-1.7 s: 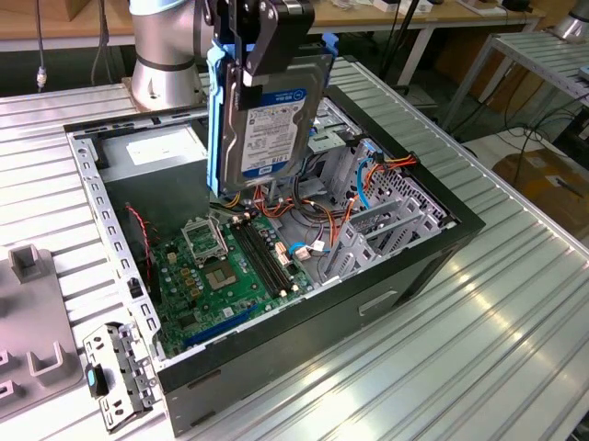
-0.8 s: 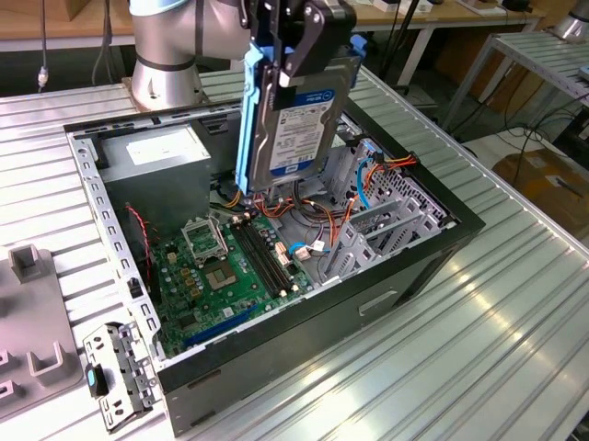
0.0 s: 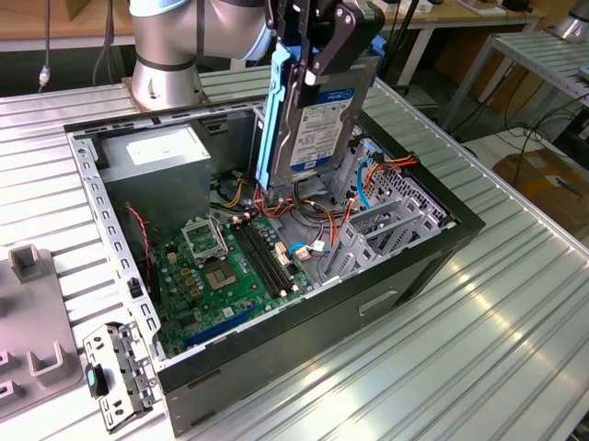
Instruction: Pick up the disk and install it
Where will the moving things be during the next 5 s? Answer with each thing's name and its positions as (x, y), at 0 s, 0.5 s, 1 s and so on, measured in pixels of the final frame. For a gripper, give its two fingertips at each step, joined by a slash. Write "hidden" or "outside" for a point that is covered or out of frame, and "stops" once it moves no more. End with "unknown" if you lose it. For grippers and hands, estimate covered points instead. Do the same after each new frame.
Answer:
hard disk in blue caddy: (316, 116) (321, 121) (327, 126) (331, 130) (332, 131) (333, 132) (338, 135) (346, 137) (359, 137) (373, 144) (386, 151)
gripper: (291, 88)/(307, 104) (301, 96)/(316, 112) (307, 102)/(323, 119) (307, 102)/(324, 119) (307, 102)/(324, 119) (309, 103)/(325, 120) (314, 109)/(330, 126) (320, 108)/(337, 126) (335, 107)/(352, 124) (352, 115)/(370, 133) (372, 123)/(390, 140)

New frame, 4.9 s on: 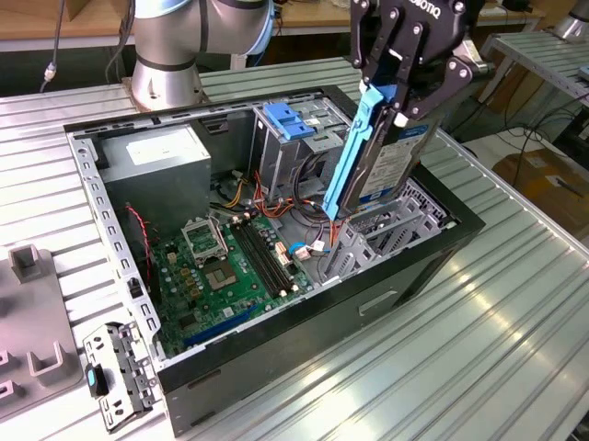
hard disk in blue caddy: (385, 151) (392, 152) (399, 154) (405, 156) (409, 157) (410, 156) (410, 156) (409, 157) (406, 161) (404, 164) (402, 168)
gripper: (369, 122)/(387, 139) (386, 125)/(405, 142) (395, 126)/(413, 143) (398, 129)/(417, 145) (400, 130)/(419, 146) (401, 129)/(420, 145) (402, 129)/(420, 145) (402, 131)/(421, 146) (400, 134)/(417, 150) (398, 139)/(415, 154) (396, 142)/(413, 158)

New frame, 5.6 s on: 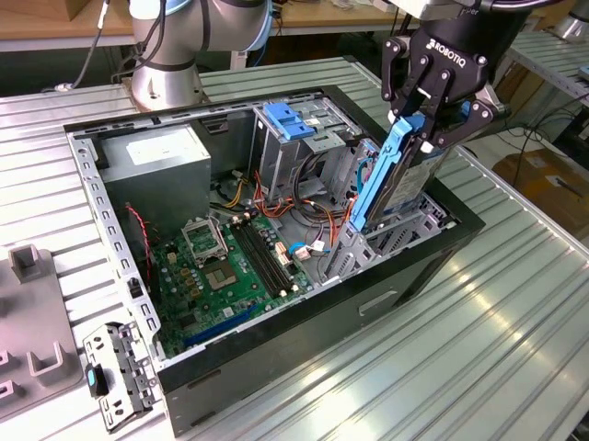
hard disk in blue caddy: (401, 171) (401, 172) (400, 172) (399, 174) (399, 175) (399, 176) (398, 177) (398, 177) (398, 178) (393, 189) (385, 206)

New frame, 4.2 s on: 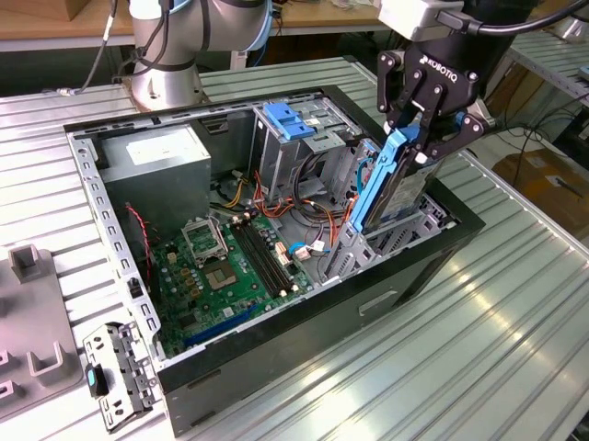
hard disk in blue caddy: (398, 178) (390, 196) (382, 213) (375, 230) (370, 241) stops
gripper: (391, 154)/(408, 170) (391, 155)/(408, 170) (391, 155)/(408, 170) (388, 154)/(409, 174) (387, 164)/(402, 179) (387, 180)/(391, 184) (387, 181)/(391, 185) (387, 181)/(391, 185) (386, 182)/(390, 186) (384, 188)/(388, 192) (384, 190)/(388, 195)

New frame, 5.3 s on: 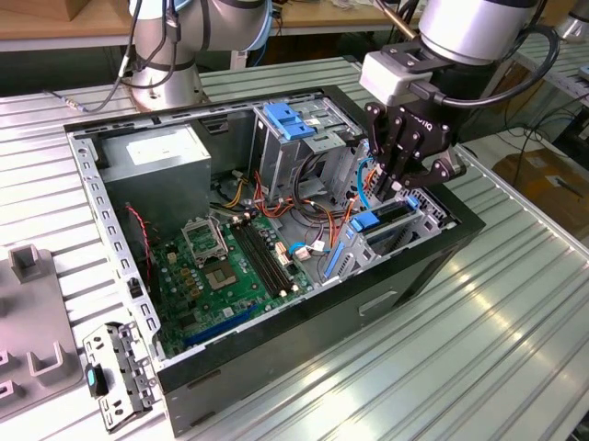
gripper: (384, 191)/(388, 196) (384, 191)/(388, 196) (384, 191)/(388, 196) (389, 189)/(393, 194) (389, 188)/(394, 193) (392, 187)/(396, 191) (396, 185)/(401, 189) stops

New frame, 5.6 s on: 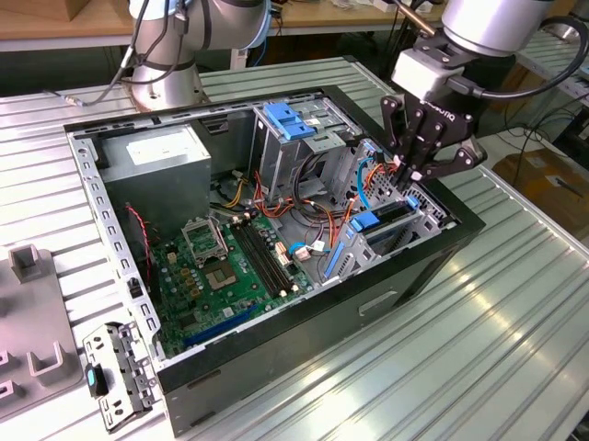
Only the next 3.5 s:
gripper: (400, 181)/(405, 185) (401, 179)/(406, 183) (402, 178)/(407, 181) (404, 175)/(408, 178) (405, 171)/(410, 175) (406, 168)/(411, 172) (409, 165)/(413, 168) (413, 162)/(418, 165)

